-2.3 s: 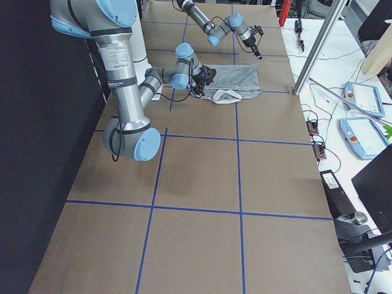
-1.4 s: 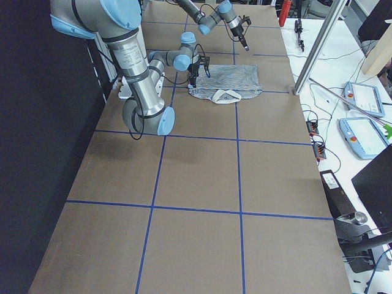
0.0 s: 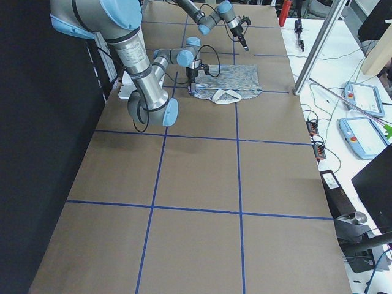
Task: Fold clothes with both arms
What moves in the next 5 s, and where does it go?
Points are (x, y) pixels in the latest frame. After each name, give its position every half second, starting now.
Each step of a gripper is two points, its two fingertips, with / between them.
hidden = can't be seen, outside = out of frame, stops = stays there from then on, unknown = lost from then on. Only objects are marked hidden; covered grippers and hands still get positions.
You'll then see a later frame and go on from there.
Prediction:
robot's right gripper: (191, 88)/(192, 96) (194, 96)/(197, 103) (200, 89)/(203, 96) (206, 84)/(208, 92) (203, 84)/(206, 92) (203, 85)/(206, 94) (206, 91)/(209, 99) (207, 98)/(210, 107) (212, 87)/(216, 95) (217, 80)/(219, 89) (218, 84)/(220, 92)

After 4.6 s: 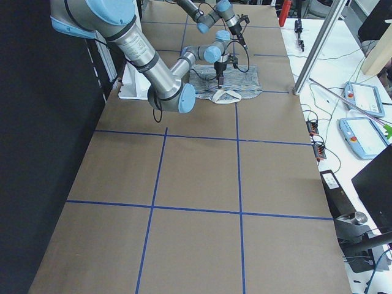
robot's right gripper: (218, 80)/(219, 89) (218, 85)/(219, 93) (220, 90)/(222, 98) (227, 100)/(230, 108) (225, 90)/(227, 99) (206, 82)/(202, 91) (199, 84)/(194, 90) (199, 88)/(193, 94) (199, 90)/(193, 96) (198, 91)/(193, 96) (195, 94)/(194, 94)

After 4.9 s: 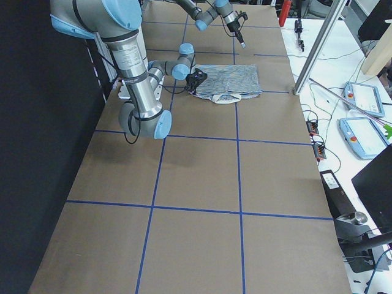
robot's left gripper: (244, 46)/(245, 48) (243, 46)/(244, 48) (221, 55)/(222, 56) (197, 64)/(199, 66) (190, 66)/(192, 68) (189, 66)/(191, 68) (189, 65)/(190, 68) (189, 67)/(189, 68) (189, 66)/(189, 66) (192, 58)/(192, 58) (214, 55)/(214, 55)
robot's right gripper: (195, 94)/(194, 95) (194, 93)/(194, 93) (191, 91)/(191, 91) (189, 91)/(189, 91) (189, 91)/(189, 91) (189, 92)/(189, 92) (189, 92)/(189, 93) (189, 92)/(189, 92) (189, 91)/(189, 91) (192, 84)/(192, 84) (214, 82)/(213, 82)

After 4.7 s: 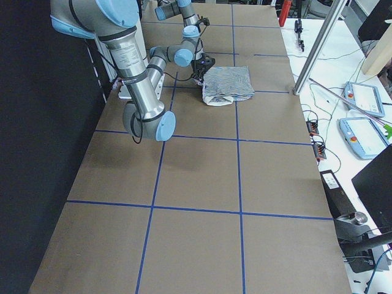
striped shirt with white collar: (225, 85) (229, 85) (232, 85) (235, 84) stops
robot's left gripper: (203, 55)/(203, 55) (222, 56)/(222, 56) (238, 59)/(238, 59) (245, 62)/(245, 62) (249, 60)/(250, 62) (246, 62)/(246, 63) (236, 71)/(236, 71) (237, 74)/(237, 74) (250, 72)/(250, 72) (266, 63)/(266, 63) (269, 52)/(269, 52)
robot's right gripper: (202, 82)/(202, 82) (224, 83)/(224, 83) (239, 87)/(239, 87) (247, 90)/(246, 90) (257, 89)/(252, 95) (250, 79)/(243, 89) (236, 85)/(233, 89) (234, 90)/(234, 90) (238, 91)/(238, 91) (242, 89)/(242, 89) (240, 88)/(240, 88)

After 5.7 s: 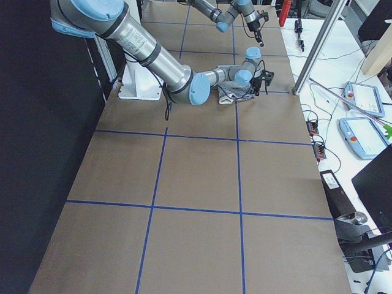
robot's left gripper: (263, 47)/(263, 47) (260, 46)/(260, 46) (260, 35)/(260, 35) (260, 13)/(260, 13) outside outside/(234, 1) outside/(227, 1) outside/(220, 3) outside/(221, 3) outside/(220, 5) (223, 1)/(220, 6)
robot's right gripper: (256, 96)/(256, 96) (270, 98)/(270, 98) (276, 123)/(276, 123) (280, 163)/(280, 163) (261, 190)/(262, 196) (240, 188)/(242, 209) (236, 190)/(239, 212) (237, 190)/(240, 211) (237, 189)/(241, 210) (241, 184)/(245, 205) (241, 184)/(246, 204)

